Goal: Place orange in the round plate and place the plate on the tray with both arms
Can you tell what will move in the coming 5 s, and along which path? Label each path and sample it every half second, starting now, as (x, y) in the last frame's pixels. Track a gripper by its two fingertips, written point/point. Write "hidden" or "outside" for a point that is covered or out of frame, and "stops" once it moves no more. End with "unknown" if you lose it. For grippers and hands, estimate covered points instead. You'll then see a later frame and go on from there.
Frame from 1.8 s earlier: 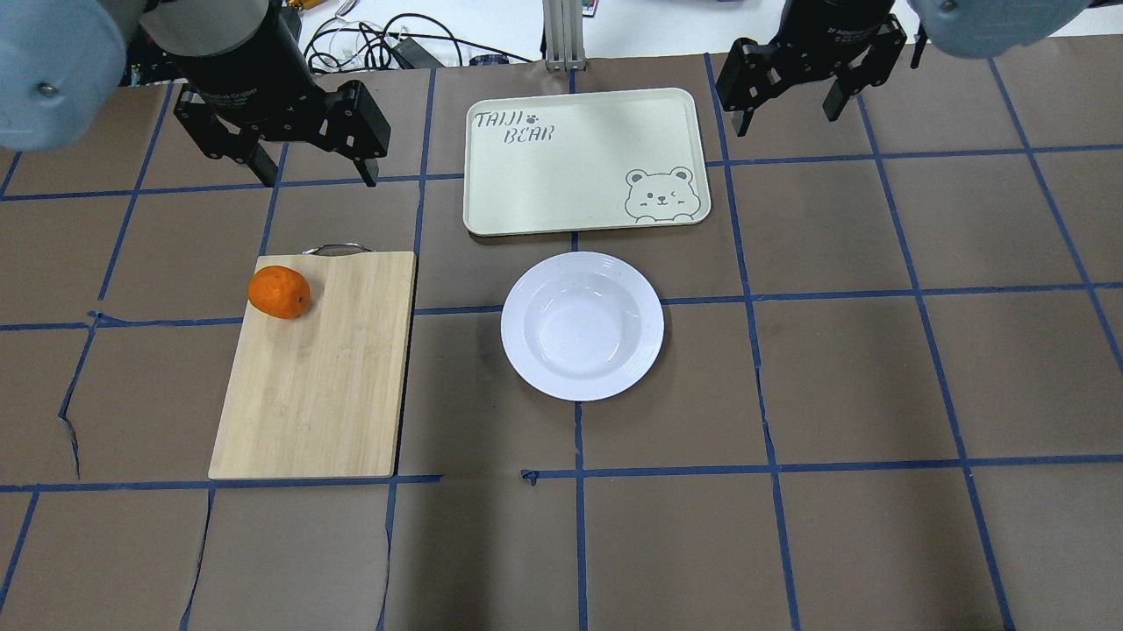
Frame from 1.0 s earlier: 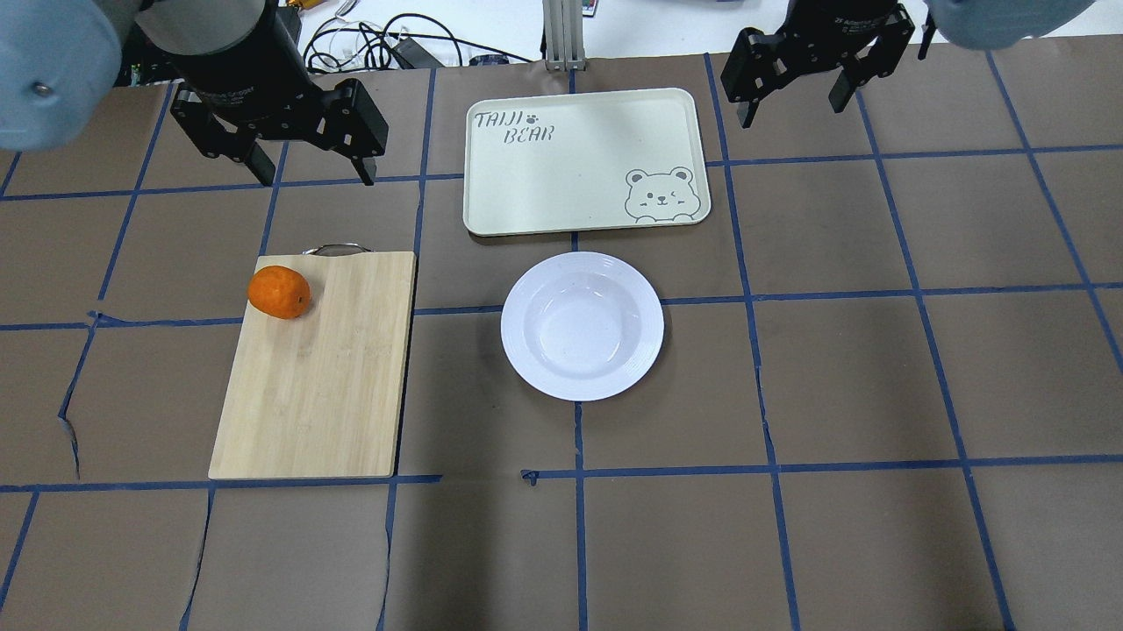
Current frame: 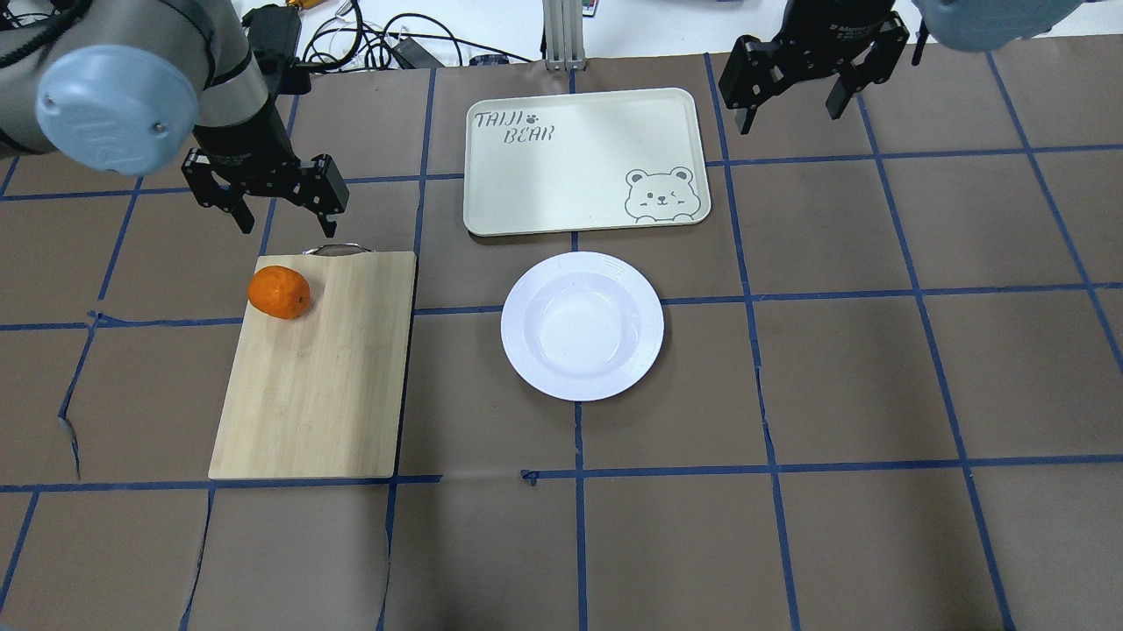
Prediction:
orange: (279, 291) (279, 291) (281, 291) (331, 286) (381, 282) (430, 277) (512, 308) (570, 330) stops
robot's left gripper: (252, 228)/(328, 231) (232, 262)/(300, 268) (241, 284)/(300, 298) (255, 298)/(298, 310) (296, 278)/(342, 286) (402, 287)/(452, 287) (517, 318)/(565, 306) (552, 349)/(599, 336) (529, 312)/(592, 295) (408, 236)/(481, 223) (328, 174)/(410, 165)
robot's right gripper: (744, 127)/(827, 114) (746, 125)/(830, 111) (745, 127)/(828, 115) (743, 129)/(827, 117) (747, 124)/(832, 112) (748, 131)/(831, 119) (746, 133)/(829, 121) (744, 134)/(826, 122) (721, 164)/(797, 163) (657, 247)/(719, 259) (627, 300)/(681, 315)

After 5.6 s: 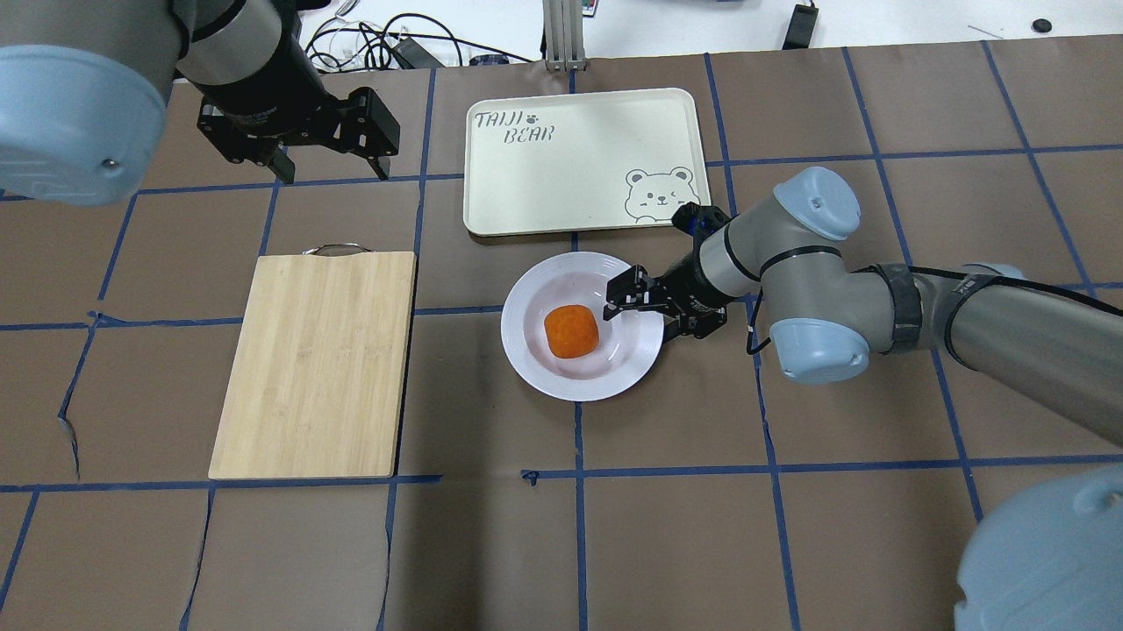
orange: (570, 331) (570, 331) (570, 331) (571, 330) (571, 327) (570, 313) (567, 239) (564, 173) (564, 149) stops
white round plate: (583, 326) (583, 326) (583, 326) (583, 325) (584, 321) (584, 306) (583, 227) (582, 160) (582, 141) stops
robot's right gripper: (607, 314)/(659, 335) (600, 323)/(652, 345) (602, 322)/(651, 346) (608, 325)/(653, 346) (627, 334)/(641, 340) (629, 316)/(635, 318) (630, 247)/(634, 249) (624, 166)/(627, 168) (621, 153)/(625, 155) (629, 142)/(651, 155) (660, 108)/(715, 124)

